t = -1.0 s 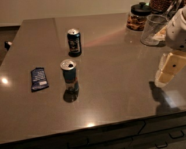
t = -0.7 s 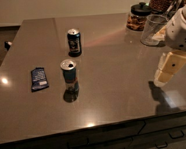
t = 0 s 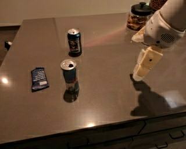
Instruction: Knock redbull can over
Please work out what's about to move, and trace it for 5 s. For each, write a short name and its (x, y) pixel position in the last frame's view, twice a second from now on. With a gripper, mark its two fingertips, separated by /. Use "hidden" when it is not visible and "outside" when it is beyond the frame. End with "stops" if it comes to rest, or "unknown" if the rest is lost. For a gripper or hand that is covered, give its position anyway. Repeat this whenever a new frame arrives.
slim Red Bull can: (70, 76) (70, 76) (70, 76) (70, 76) (70, 76) (70, 76) (70, 77) (77, 70) (87, 63) (96, 58) (98, 59)
robot gripper with cream fingers: (137, 79)/(133, 39) (117, 80)/(113, 40) (99, 84)/(95, 44) (87, 87)/(82, 47) (76, 90)/(72, 50) (67, 90)/(65, 55) (62, 83)/(62, 63) (70, 73)/(69, 57) (80, 66)/(79, 49) (90, 63)/(87, 45) (93, 65)/(89, 48)

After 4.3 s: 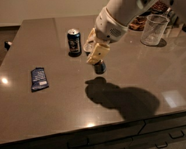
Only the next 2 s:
slim Red Bull can: (95, 58) (97, 59) (100, 59) (102, 61) (102, 66)
robot gripper with cream fingers: (89, 62)/(87, 44) (92, 64)/(88, 47) (95, 66)/(90, 50) (97, 70)/(90, 55) (96, 77)/(89, 61)

